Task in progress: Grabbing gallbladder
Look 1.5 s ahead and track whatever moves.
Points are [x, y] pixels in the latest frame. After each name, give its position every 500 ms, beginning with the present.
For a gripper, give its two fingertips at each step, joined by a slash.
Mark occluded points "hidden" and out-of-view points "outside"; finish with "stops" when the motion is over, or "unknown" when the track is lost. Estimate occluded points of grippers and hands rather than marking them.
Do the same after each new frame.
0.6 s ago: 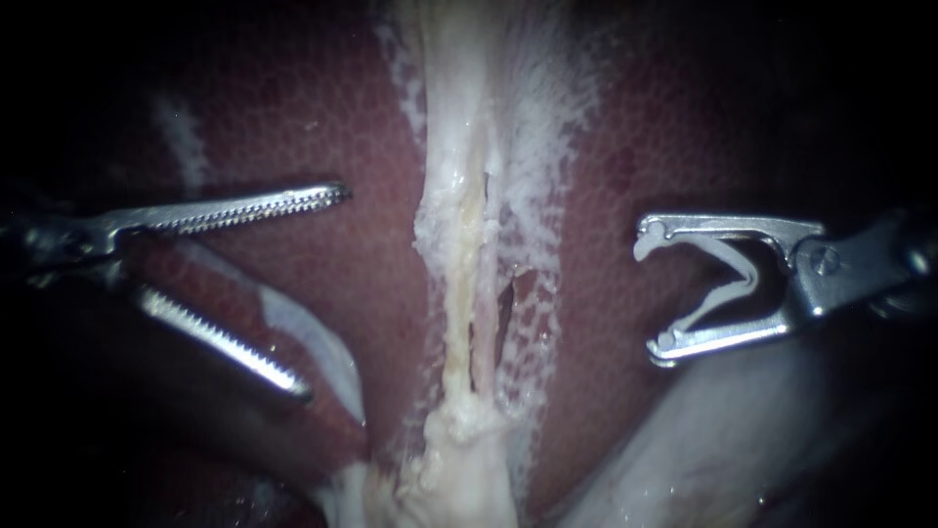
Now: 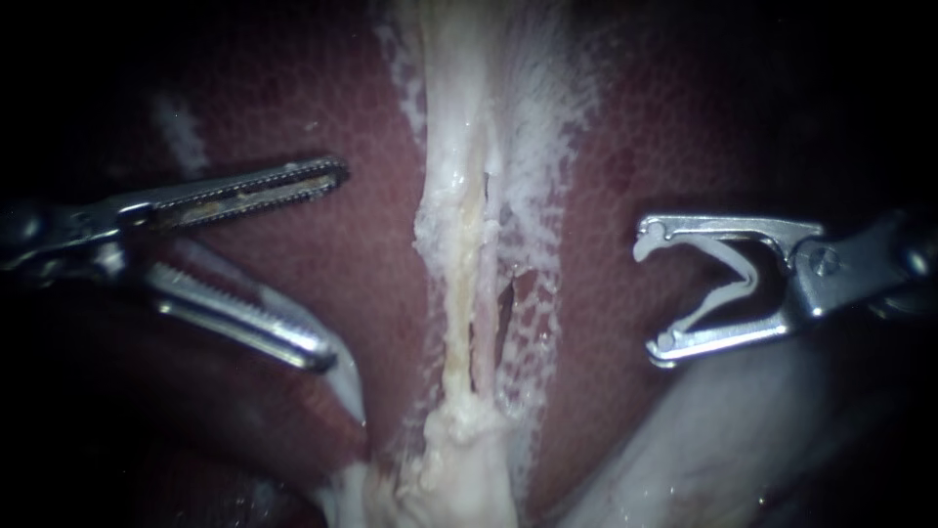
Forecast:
left gripper: [344, 170]/[333, 362] [390, 186]/[394, 350] [429, 199]/[443, 341] [451, 222]/[459, 280]

